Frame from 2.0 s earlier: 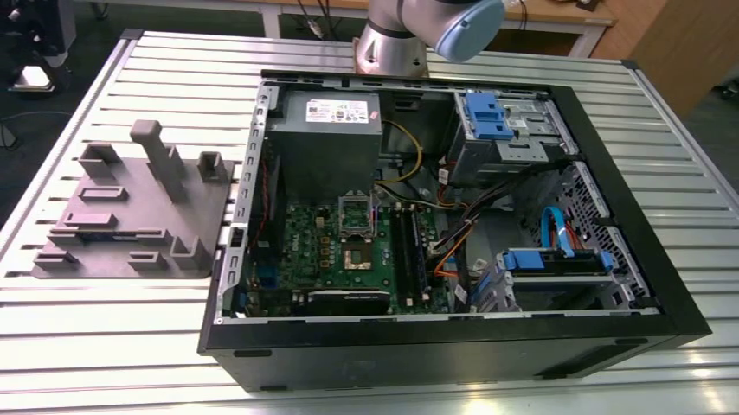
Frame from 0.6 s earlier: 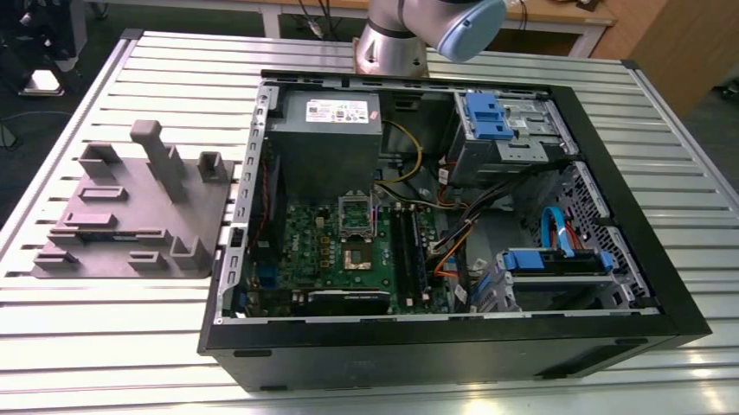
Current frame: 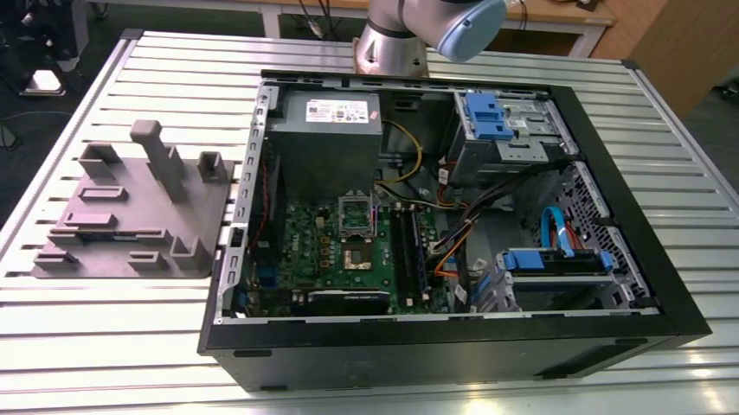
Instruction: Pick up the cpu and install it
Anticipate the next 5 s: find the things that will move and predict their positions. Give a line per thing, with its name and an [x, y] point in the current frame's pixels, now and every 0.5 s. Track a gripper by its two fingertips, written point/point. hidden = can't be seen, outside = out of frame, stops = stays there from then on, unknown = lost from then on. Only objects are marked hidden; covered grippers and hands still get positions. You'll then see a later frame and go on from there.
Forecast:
square silver CPU: [45, 82] [47, 82] [50, 82] [52, 82] [53, 82] [55, 82] [56, 82] stops
gripper: [77, 95]/[36, 94] [80, 95]/[40, 94] [83, 95]/[42, 95] [84, 95]/[43, 94] [85, 95]/[45, 95] [86, 95]/[46, 95] stops

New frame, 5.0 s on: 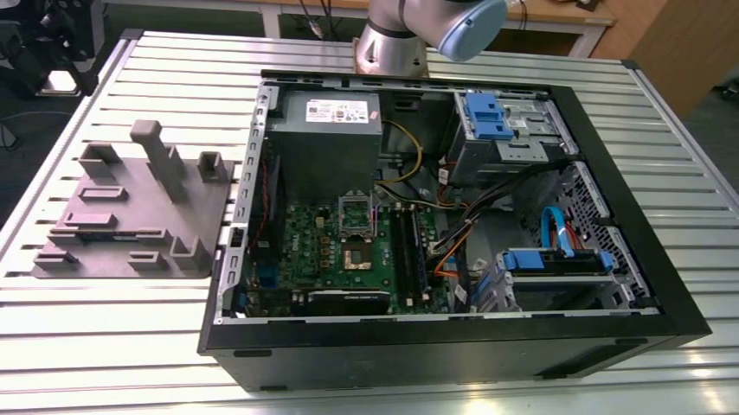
square silver CPU: [61, 82] [63, 82] [65, 82] [68, 82] [72, 83] [74, 83] [77, 83] [82, 83] [87, 83] [89, 83] [93, 83]
gripper: [92, 96]/[51, 95] [94, 96]/[53, 95] [95, 96]/[55, 95] [99, 96]/[58, 95] [102, 96]/[62, 95] [106, 96]/[65, 95] [108, 96]/[67, 95] [115, 96]/[75, 95] [116, 96]/[76, 95] [117, 96]/[77, 95] [123, 96]/[83, 95]

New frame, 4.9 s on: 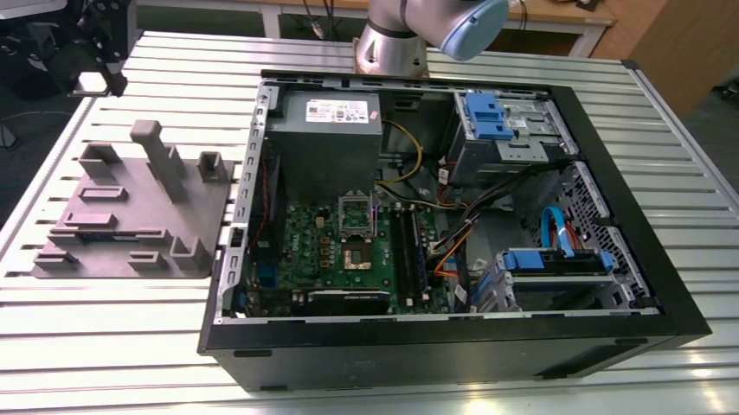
square silver CPU: [91, 83] [103, 84] [112, 84] [115, 84] [117, 84] [119, 84] [122, 84] [125, 84] [128, 84] stops
gripper: [121, 96]/[81, 95] [133, 96]/[93, 95] [139, 96]/[100, 96] [143, 96]/[103, 96] [146, 97]/[106, 96] [148, 97]/[108, 96] [149, 97]/[110, 96] [152, 97]/[113, 96] [156, 97]/[117, 96] [160, 97]/[121, 96] [164, 97]/[124, 96]

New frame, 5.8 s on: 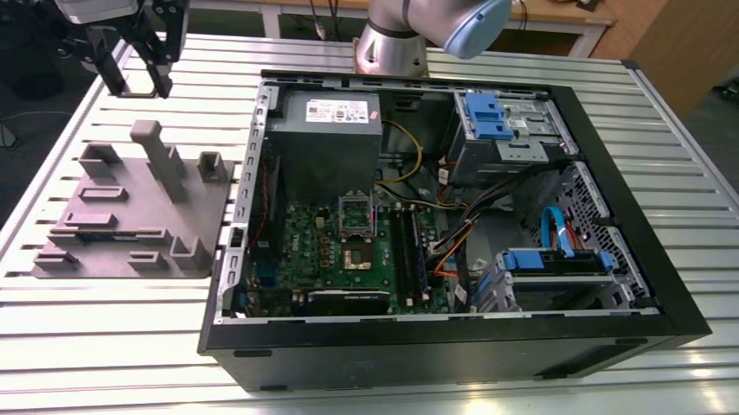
square silver CPU: [139, 85] [140, 85] [141, 86] [141, 86] [142, 88] [145, 90] [150, 90] [154, 91] stops
gripper: [166, 97]/[126, 96] [167, 97]/[128, 96] [168, 97]/[129, 96] [168, 98]/[129, 97] [167, 101]/[127, 100] [173, 101]/[134, 100] [177, 101]/[137, 101] [179, 102]/[140, 101] stops

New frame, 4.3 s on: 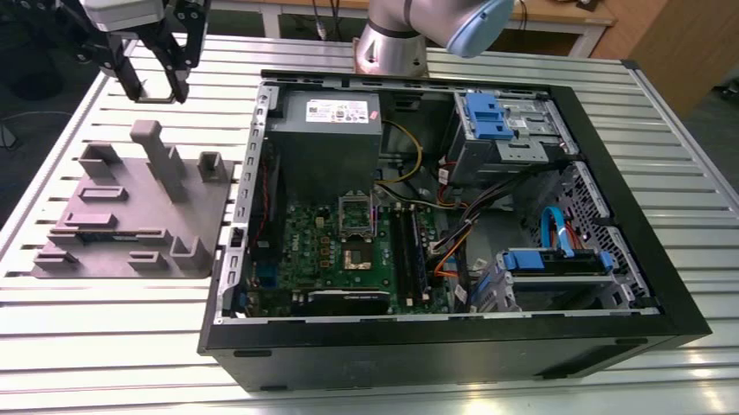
square silver CPU: [157, 91] [158, 91] [161, 91] [162, 91] [164, 91] [169, 91] [173, 91] [177, 92] [181, 92] [186, 92] [191, 92]
gripper: [182, 102]/[143, 101] [184, 102]/[145, 101] [186, 102]/[147, 101] [188, 102]/[149, 101] [189, 102]/[149, 101] [190, 102]/[151, 101] [198, 102]/[159, 101] [204, 102]/[165, 102] [208, 103]/[169, 102] [212, 103]/[173, 102] [217, 103]/[179, 102]

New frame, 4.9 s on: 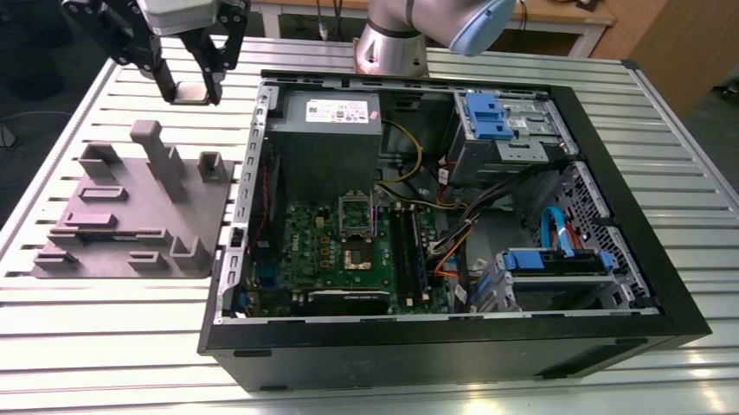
square silver CPU: [191, 92] [195, 92] [198, 93] [200, 93] [203, 93] [205, 94] [208, 96] [215, 99] [225, 103] [237, 106] [258, 107]
gripper: [217, 103]/[178, 102] [221, 103]/[182, 102] [223, 103]/[185, 102] [225, 103]/[186, 102] [227, 103]/[189, 102] [229, 103]/[191, 103] [233, 104]/[194, 103] [233, 110]/[194, 110] [239, 115]/[200, 114] [260, 115]/[221, 115] [282, 116]/[244, 115]

